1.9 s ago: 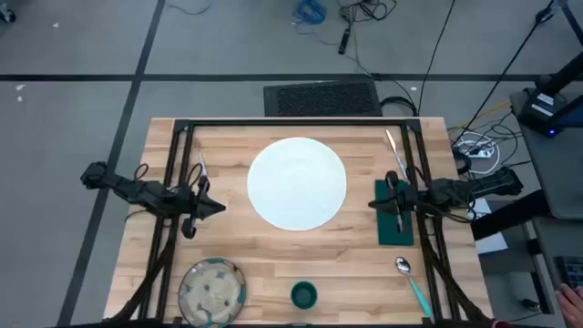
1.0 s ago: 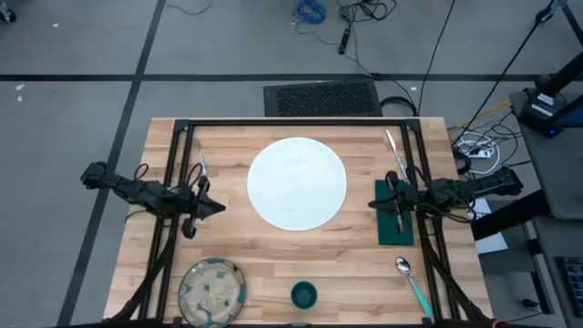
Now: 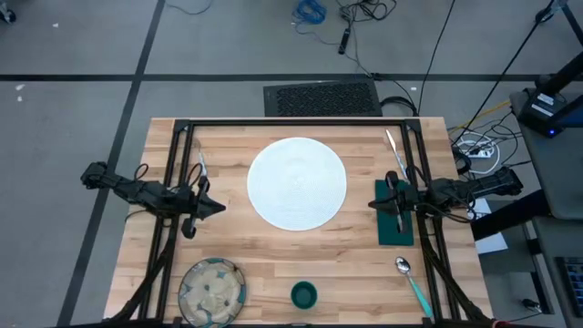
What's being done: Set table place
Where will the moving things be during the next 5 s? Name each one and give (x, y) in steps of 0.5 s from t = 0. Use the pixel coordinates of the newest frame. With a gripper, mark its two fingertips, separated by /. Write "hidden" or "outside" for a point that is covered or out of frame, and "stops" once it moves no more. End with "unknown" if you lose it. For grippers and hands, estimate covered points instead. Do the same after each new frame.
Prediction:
robot's left gripper: (226, 211)/(226, 211) (226, 210)/(226, 210) (219, 185)/(219, 185) (208, 153)/(208, 153) (215, 125)/(215, 125) (222, 130)/(222, 130) (219, 124)/(219, 124) (237, 140)/(237, 140) (256, 185)/(257, 189) (272, 208)/(269, 216) (274, 222)/(271, 230)
robot's right gripper: (368, 204)/(368, 204) (368, 204)/(368, 204) (373, 198)/(373, 198) (400, 165)/(400, 165) (403, 149)/(403, 149) (398, 145)/(398, 145) (400, 142)/(400, 142) (394, 148)/(394, 148) (388, 155)/(388, 155) (381, 160)/(381, 160) (375, 165)/(375, 165)

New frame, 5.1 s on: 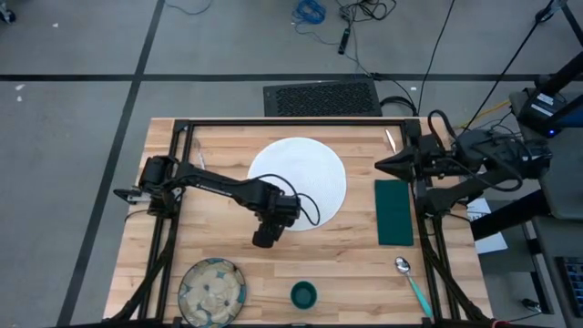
round white placemat: (297, 183) (297, 183) (297, 183) (297, 183) (297, 183) (296, 184) (296, 190) (294, 202) (293, 206) stops
robot's left gripper: (277, 222)/(274, 230) (279, 221)/(276, 229) (280, 221)/(277, 229) (279, 220)/(277, 228) (280, 221)/(277, 229) (278, 224)/(278, 225) (281, 218)/(281, 218) (276, 239)/(276, 239) (275, 237)/(274, 241) (257, 227)/(255, 235) (236, 245)/(233, 253)
robot's right gripper: (374, 166)/(374, 166) (372, 168)/(372, 168) (373, 168)/(373, 168) (372, 168)/(372, 168) (370, 170)/(370, 170) (370, 172)/(370, 172) (369, 172)/(369, 172) (369, 173)/(369, 173) stops

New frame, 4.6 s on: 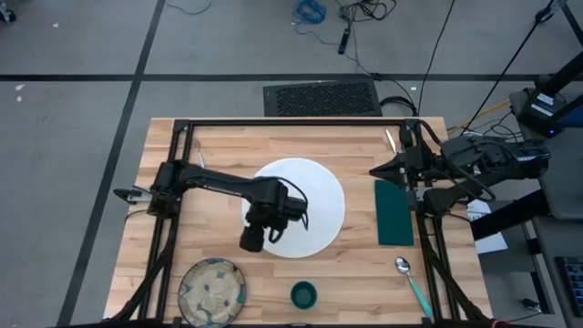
beige and teal patterned plate: (212, 292) (212, 292) (212, 292) (212, 292) (212, 292) (210, 298) (217, 289) (242, 263) (282, 217) (291, 206) (293, 204)
robot's left gripper: (253, 228)/(251, 236) (231, 250)/(228, 258) (225, 259)/(222, 266) (225, 260)/(222, 267) (218, 262)/(215, 268) (215, 270)/(215, 270) (215, 260)/(215, 260) (227, 241)/(227, 241) (264, 193)/(264, 193) (269, 196)/(269, 196) (271, 198)/(271, 198)
robot's right gripper: (369, 173)/(369, 173) (367, 176)/(367, 176) (362, 178)/(362, 178) (357, 180)/(357, 180) (356, 181)/(356, 181) (356, 180)/(356, 180) (357, 181)/(357, 181) (357, 181)/(357, 181) (358, 182)/(358, 182) (359, 177)/(359, 177) (359, 177)/(359, 177)

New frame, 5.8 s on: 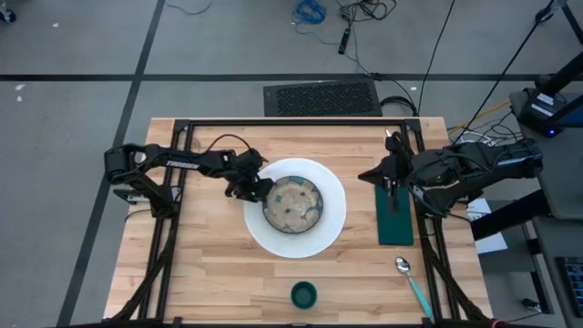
folded dark green napkin: (394, 212) (394, 212) (394, 212) (394, 212) (394, 212) (394, 212) (394, 212) (394, 212) (394, 212) (394, 210) (370, 203)
robot's left gripper: (258, 202)/(265, 202) (248, 172)/(254, 171) (204, 161)/(213, 161) (227, 158)/(234, 160) (249, 171)/(249, 171) (254, 182)/(254, 182) (254, 181)/(254, 181) (254, 180)/(254, 180) (255, 177)/(255, 177) (251, 174)/(251, 174) (250, 173)/(250, 173)
robot's right gripper: (359, 177)/(359, 177) (359, 178)/(359, 178) (358, 178)/(358, 178) (352, 184)/(352, 184) (361, 180)/(361, 180) (393, 184)/(393, 184) (392, 182)/(397, 174) (390, 181)/(393, 172) (392, 187)/(394, 180) (394, 182)/(394, 182) (371, 187)/(371, 187)

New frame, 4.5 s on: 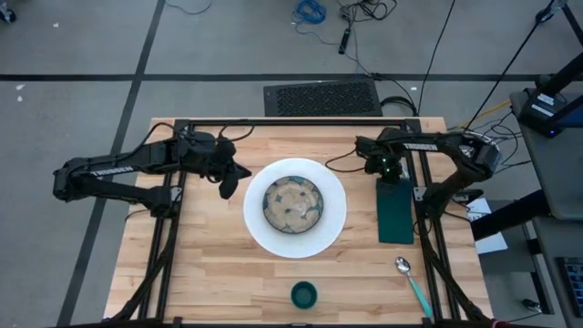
folded dark green napkin: (394, 210) (370, 203) (322, 231) (278, 229) (247, 235) (236, 218) (232, 208) (233, 203) stops
robot's left gripper: (251, 174)/(251, 174) (250, 173)/(250, 173) (235, 170)/(235, 170) (213, 167)/(213, 167) (210, 170)/(210, 170) (210, 171)/(210, 171) (210, 171)/(210, 171) (210, 171)/(210, 171) (217, 170)/(217, 170) (229, 189)/(229, 189) (235, 214)/(235, 214)
robot's right gripper: (394, 182)/(394, 182) (371, 187)/(371, 187) (331, 213)/(331, 213) (283, 222)/(283, 222) (254, 229)/(254, 229) (245, 195)/(245, 195) (246, 187)/(246, 183) (262, 176)/(264, 165) (313, 190)/(313, 189) (349, 199)/(349, 199) (367, 205)/(367, 205)

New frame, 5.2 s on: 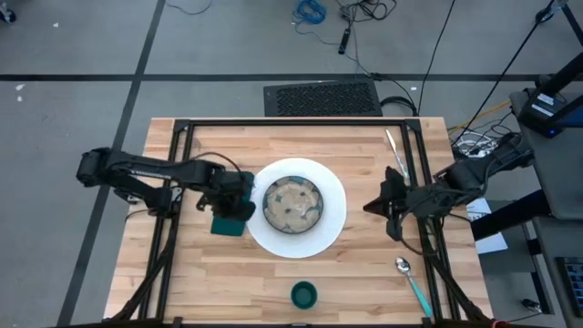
robot's left gripper: (234, 222)/(235, 222) (235, 224)/(243, 226) (235, 234)/(243, 235) (238, 227)/(245, 228) (240, 228)/(243, 229) (238, 230)/(244, 231) (239, 232)/(240, 232) (249, 232)/(249, 232) (251, 231)/(251, 231) (248, 232)/(255, 232) (224, 205)/(225, 206)

